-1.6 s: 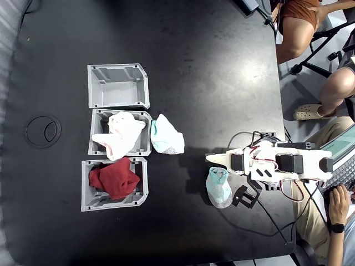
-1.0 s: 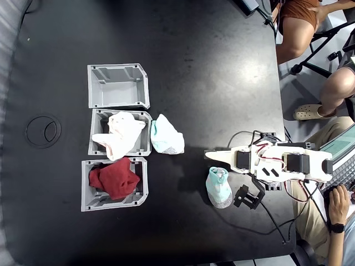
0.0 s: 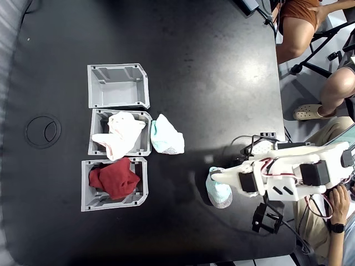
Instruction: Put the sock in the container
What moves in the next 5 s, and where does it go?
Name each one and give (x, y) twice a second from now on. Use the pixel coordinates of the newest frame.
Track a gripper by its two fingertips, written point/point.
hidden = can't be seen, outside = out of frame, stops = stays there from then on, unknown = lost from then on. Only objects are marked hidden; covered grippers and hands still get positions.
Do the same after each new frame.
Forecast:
teal, white and grey sock: (219, 187) (219, 187) (219, 187) (219, 187) (219, 187) (219, 187) (219, 187) (219, 187) (217, 187) (212, 184) (195, 166)
gripper: (206, 186)/(206, 186) (208, 204)/(208, 204) (218, 203)/(218, 203) (215, 204)/(215, 204) (213, 203)/(199, 193) (210, 199)/(195, 187) (212, 201)/(196, 191) (210, 201)/(198, 192) (211, 200)/(210, 199) (203, 200)/(202, 199) (185, 173)/(184, 172)

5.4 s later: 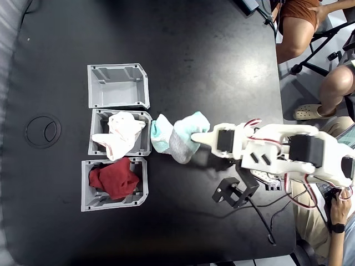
teal, white and grey sock: (189, 137) (170, 110) (142, 86) (124, 76) (123, 84) (123, 91) stops
gripper: (182, 137)/(182, 135) (166, 106)/(166, 104) (135, 76)/(136, 74) (118, 64)/(118, 62) (116, 68)/(116, 66) (110, 72)/(112, 60) (118, 78)/(119, 55) (140, 104)/(140, 104) (198, 135)/(198, 135) (249, 156)/(249, 156) (224, 155)/(224, 155)

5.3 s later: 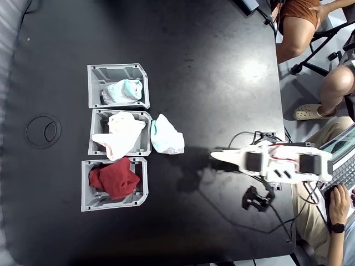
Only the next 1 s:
gripper: (212, 158)/(212, 158) (202, 156)/(202, 156) (202, 156)/(202, 156)

